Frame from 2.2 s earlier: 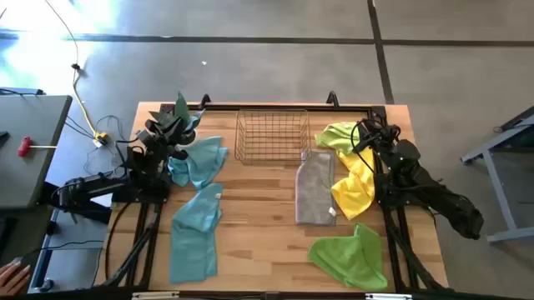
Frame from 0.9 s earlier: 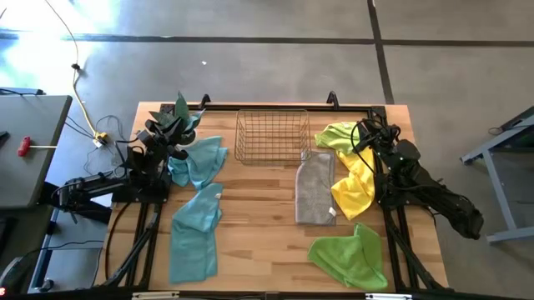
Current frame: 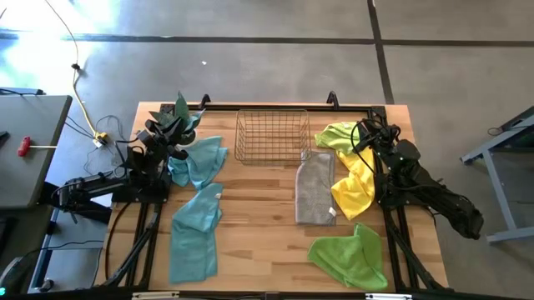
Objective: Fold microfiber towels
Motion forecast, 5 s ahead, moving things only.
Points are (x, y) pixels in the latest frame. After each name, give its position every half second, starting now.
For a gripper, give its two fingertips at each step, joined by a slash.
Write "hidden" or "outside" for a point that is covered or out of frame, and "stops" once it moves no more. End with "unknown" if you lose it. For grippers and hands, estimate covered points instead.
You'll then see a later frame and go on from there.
robot's left gripper: (182, 117)/(184, 119) (182, 117)/(184, 119) (182, 117)/(184, 119) (182, 117)/(184, 119) (184, 127)/(185, 129) (195, 129)/(196, 131) (230, 127)/(231, 129) (259, 147)/(259, 150) (273, 156)/(273, 159) (277, 169)/(277, 171) (276, 194)/(276, 196)
robot's right gripper: (357, 122)/(362, 119) (357, 122)/(362, 119) (357, 122)/(362, 119) (357, 122)/(362, 119) (357, 122)/(362, 119) (357, 122)/(362, 119) (358, 121)/(362, 118) (354, 124)/(356, 121) (341, 130)/(343, 127) (322, 162)/(324, 158) (317, 190)/(317, 184)

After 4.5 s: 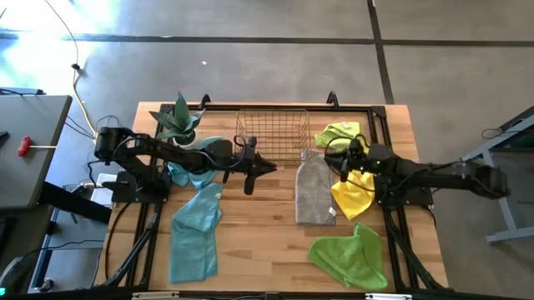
gray microfiber towel: (315, 189) (315, 189) (314, 190) (310, 194) (308, 198) (305, 201) (294, 207) (287, 215) stops
robot's left gripper: (277, 168)/(277, 170) (276, 192)/(276, 194) (273, 210)/(272, 212) (265, 232)/(264, 234) (262, 237)/(261, 239) (268, 219)/(268, 222) (267, 224)/(267, 226) (263, 226)/(263, 228) (263, 227)/(259, 237) (262, 230)/(258, 241) (262, 236)/(257, 246)
robot's right gripper: (323, 160)/(324, 156) (318, 189)/(318, 184) (313, 195)/(313, 190) (303, 210)/(303, 204) (290, 231)/(288, 224) (305, 213)/(307, 207) (296, 215)/(298, 210) (288, 231)/(288, 224) (301, 248)/(299, 241) (302, 254)/(300, 246) (302, 262)/(300, 255)

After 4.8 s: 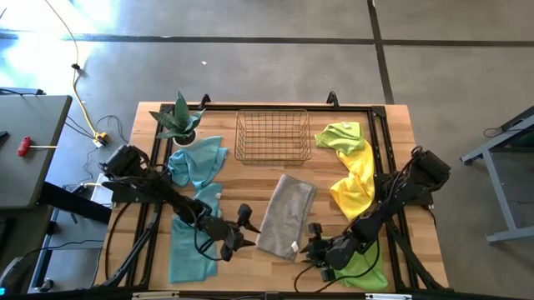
robot's right gripper: (301, 262)/(300, 254) (300, 264)/(298, 257) (297, 264)/(295, 257) (293, 263)/(291, 256) (292, 266)/(288, 255) (291, 259)/(287, 249) (290, 256)/(288, 251) (289, 252)/(288, 252) (286, 253)/(286, 253) (280, 253)/(280, 253) (277, 239)/(277, 239)

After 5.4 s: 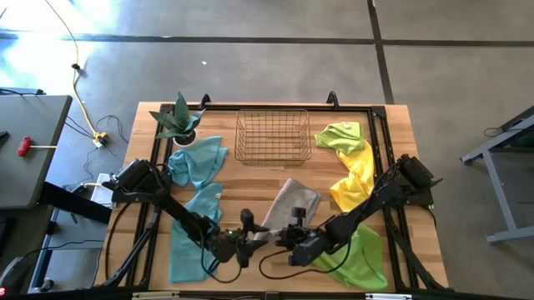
gray microfiber towel: (290, 212) (290, 211) (291, 211) (289, 215) (285, 225) (289, 217) stops
robot's left gripper: (270, 231)/(269, 241) (272, 221)/(273, 233) (264, 231)/(265, 242) (261, 251)/(261, 252) (266, 243)/(266, 243) (277, 210)/(277, 210) (277, 201)/(277, 201) (278, 194)/(277, 201) (272, 194)/(271, 202) (277, 215)/(277, 223) (272, 212)/(273, 219)
robot's right gripper: (279, 233)/(279, 233) (278, 230)/(278, 230) (278, 230)/(278, 230) (283, 242)/(283, 242) (289, 243)/(289, 243) (301, 213)/(301, 213) (304, 204)/(305, 202) (306, 205)/(309, 199) (316, 201)/(320, 194) (318, 197)/(321, 191) (308, 198)/(314, 190)

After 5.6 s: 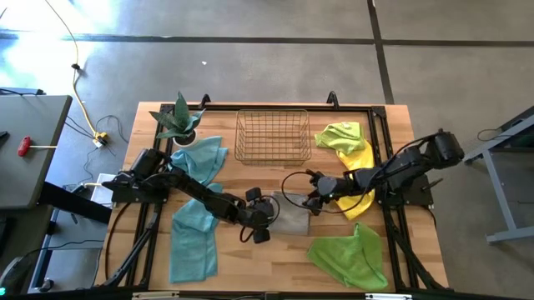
gray microfiber towel: (290, 214) (290, 213) (291, 211) (281, 187) (274, 153) (273, 136) (274, 138) (272, 146) stops
robot's left gripper: (272, 211)/(273, 218) (273, 207)/(274, 214) (280, 209)/(281, 217) (266, 202)/(269, 210) (251, 183)/(254, 191) (247, 181)/(251, 189) (245, 178)/(249, 185) stops
robot's right gripper: (302, 205)/(307, 198) (299, 209)/(304, 202) (302, 203)/(302, 202) (287, 191)/(287, 191) (278, 136)/(278, 136) (277, 127)/(277, 127) (268, 137)/(268, 137) (274, 141)/(274, 141) (276, 138)/(278, 135) (282, 130)/(284, 123) (287, 141)/(287, 135)

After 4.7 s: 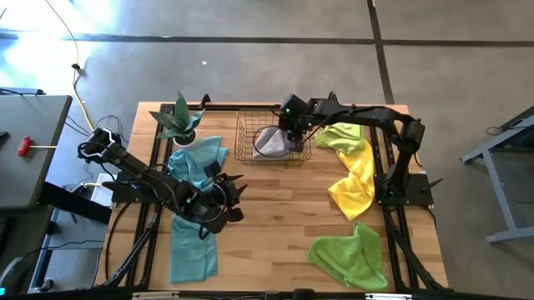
gray microfiber towel: (274, 144) (274, 144) (275, 145) (276, 145) (275, 145) (275, 146) (275, 152) (276, 154) stops
robot's left gripper: (244, 176)/(247, 184) (243, 178)/(246, 185) (241, 177)/(244, 185) (240, 175)/(243, 183) (229, 163)/(233, 171) (225, 162)/(228, 170) (223, 162)/(226, 170) (223, 165)/(226, 174) stops
robot's right gripper: (287, 137)/(288, 131) (288, 143)/(286, 138) (288, 143)/(284, 139) (285, 142)/(283, 136) (280, 134)/(281, 129) (281, 137)/(286, 135) (286, 141)/(291, 138) (281, 150)/(285, 145) (283, 152)/(287, 148) (288, 152)/(292, 147) (287, 155)/(290, 151)

